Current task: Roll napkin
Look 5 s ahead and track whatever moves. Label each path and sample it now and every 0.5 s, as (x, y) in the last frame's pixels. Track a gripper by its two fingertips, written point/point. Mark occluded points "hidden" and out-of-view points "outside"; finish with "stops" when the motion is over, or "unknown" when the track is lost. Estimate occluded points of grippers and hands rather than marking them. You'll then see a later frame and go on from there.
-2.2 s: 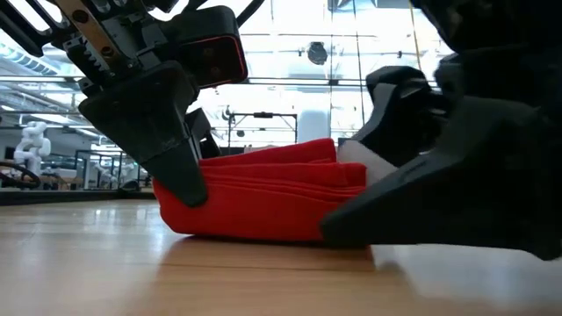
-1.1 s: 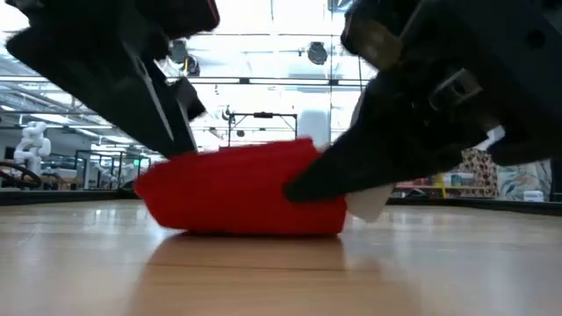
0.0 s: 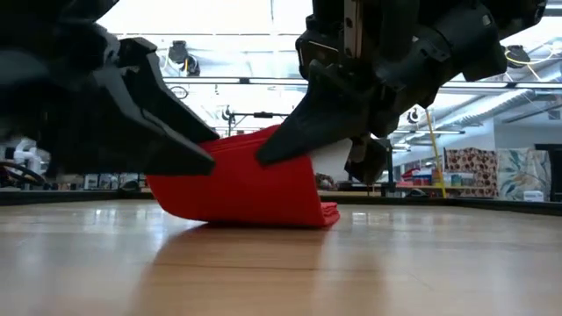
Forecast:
red cloth napkin: (239, 181) (242, 181) (263, 182) (263, 183) (263, 184) (290, 186) (312, 183) (323, 194) (333, 208) (341, 215) (345, 212)
robot's left gripper: (218, 141)/(212, 166) (221, 138)/(219, 170) (234, 152)/(233, 171) (238, 131)/(235, 168) (250, 170)/(248, 181) (286, 164)/(285, 165) (303, 168)/(302, 166) (317, 152)/(317, 149) (325, 208)/(325, 205) (336, 205)/(335, 202) (335, 207)/(335, 203)
robot's right gripper: (263, 162)/(263, 162) (265, 165)/(265, 165) (266, 162)/(267, 163) (267, 163)/(268, 163) (273, 169)/(273, 170) (305, 164)/(303, 168) (423, 154)/(386, 167) (443, 79)/(406, 79) (382, 139)/(372, 128) (379, 201)/(375, 199) (431, 118)/(395, 121)

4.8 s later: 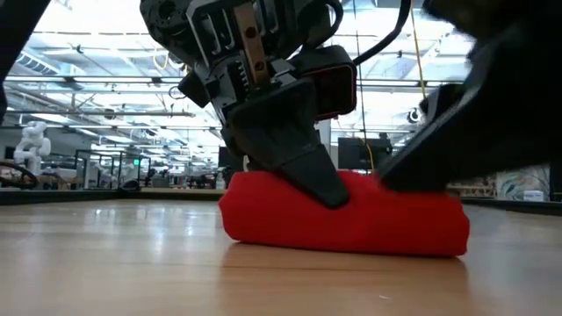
red cloth napkin: (344, 214) (346, 208) (344, 209) (344, 204) (348, 204) (346, 205) (339, 203) (340, 205) (344, 208) stops
robot's left gripper: (336, 207)/(336, 204) (339, 206)/(339, 203) (337, 208)/(337, 205) (336, 201)/(337, 198) (344, 230)/(346, 223) (345, 227)/(352, 204) (316, 130)/(311, 111) (296, 167)/(283, 202) (304, 207)/(295, 241) (292, 171)/(279, 198) (287, 177)/(271, 214)
robot's right gripper: (386, 191)/(379, 189) (414, 186)/(386, 159) (389, 197)/(377, 169) (389, 215)/(373, 179) (383, 251)/(374, 221) (387, 279)/(381, 254) (388, 282)/(383, 258) stops

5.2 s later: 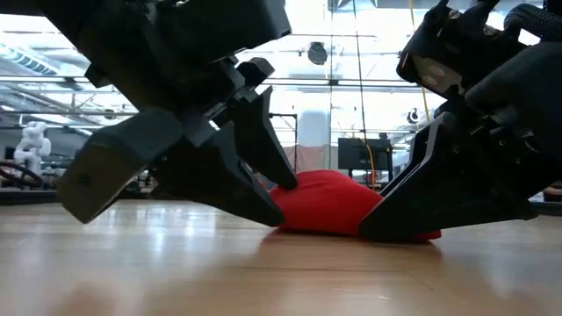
red cloth napkin: (348, 208) (349, 212) (352, 214) (359, 210) (352, 209) (348, 207) (350, 206) (346, 208) (341, 211) (343, 213) (353, 214)
robot's left gripper: (293, 183)/(279, 219) (301, 216)/(286, 242) (290, 246)/(289, 248) (281, 256)/(280, 256) (279, 244)/(279, 243) (282, 243)/(281, 242) (281, 241)/(280, 240) (282, 240)/(282, 238) (282, 240)/(282, 238) (285, 239)/(284, 237) (294, 229)/(292, 220)
robot's right gripper: (388, 281)/(385, 260) (386, 281)/(383, 261) (398, 247)/(389, 237) (478, 163)/(424, 160) (420, 198)/(393, 171) (396, 243)/(383, 219) (411, 155)/(381, 134) (394, 255)/(377, 217) (379, 238)/(369, 202) (375, 260)/(370, 232) (384, 275)/(383, 269)

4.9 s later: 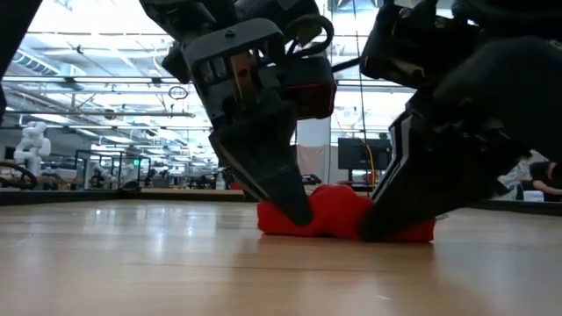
red cloth napkin: (346, 214) (379, 213) (372, 209) (367, 207) (369, 207) (360, 205) (350, 201) (342, 202) (336, 205) (325, 206) (319, 207)
robot's left gripper: (297, 236)/(297, 230) (275, 133)/(265, 117) (314, 159)/(308, 188) (319, 195)/(315, 227) (322, 232)/(321, 234) (310, 226)/(309, 225) (307, 205)/(306, 203) (305, 203)/(305, 201) (305, 204)/(305, 201) (285, 213)/(284, 210) (284, 214)/(283, 211)
robot's right gripper: (384, 275)/(382, 265) (406, 240)/(405, 239) (393, 230)/(393, 231) (383, 212)/(383, 213) (385, 208)/(383, 211) (448, 102)/(418, 122) (449, 193)/(416, 163) (400, 193)/(385, 163) (385, 226)/(374, 199) (389, 231)/(373, 196) (366, 252)/(358, 235)

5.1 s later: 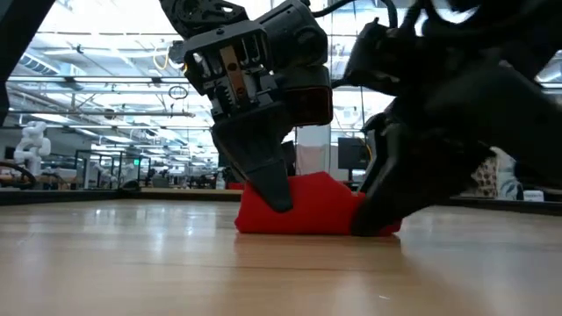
red cloth napkin: (318, 207) (354, 211) (370, 212) (371, 212) (373, 212) (382, 212) (405, 210) (393, 207) (369, 207) (355, 210) (353, 213)
robot's left gripper: (283, 214)/(282, 211) (246, 239)/(221, 218) (243, 149)/(217, 145) (250, 110)/(228, 104) (286, 170)/(275, 188) (317, 205)/(318, 207) (339, 227)/(339, 225) (331, 228)/(332, 225) (323, 238)/(324, 236) (316, 243)/(317, 239) (305, 251)/(306, 247)
robot's right gripper: (366, 256)/(360, 245) (406, 261)/(404, 261) (434, 252)/(432, 254) (436, 252)/(434, 254) (434, 250)/(433, 252) (435, 250)/(434, 252) (452, 175)/(434, 184) (513, 194)/(452, 163) (455, 219)/(419, 181) (409, 232)/(390, 202) (431, 227)/(407, 201)

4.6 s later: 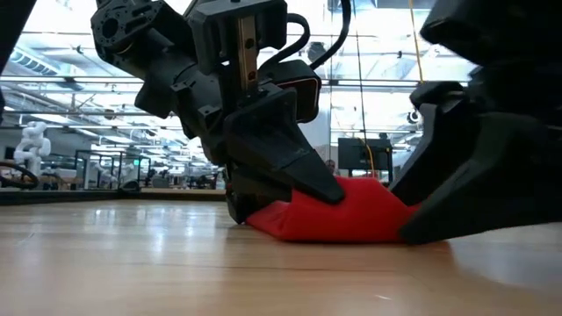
red cloth napkin: (350, 212) (354, 213) (355, 213) (389, 218) (410, 218) (407, 214) (383, 211) (359, 211) (364, 215) (368, 219) (379, 211)
robot's left gripper: (315, 244)/(315, 240) (302, 252)/(302, 249) (297, 252)/(297, 249) (297, 254)/(296, 250) (219, 235)/(175, 209) (247, 79)/(193, 55) (272, 109)/(233, 131) (268, 129)/(254, 146) (279, 165)/(251, 210) (294, 213)/(274, 247) (296, 248)/(291, 256)
robot's right gripper: (403, 237)/(386, 210) (439, 225)/(412, 198) (438, 236)/(408, 217) (474, 247)/(467, 247) (512, 261)/(509, 261) (523, 287)/(520, 288) (467, 264)/(466, 266) (434, 250)/(434, 252) (439, 247)/(438, 249) (440, 247)/(439, 248) (455, 225)/(446, 242)

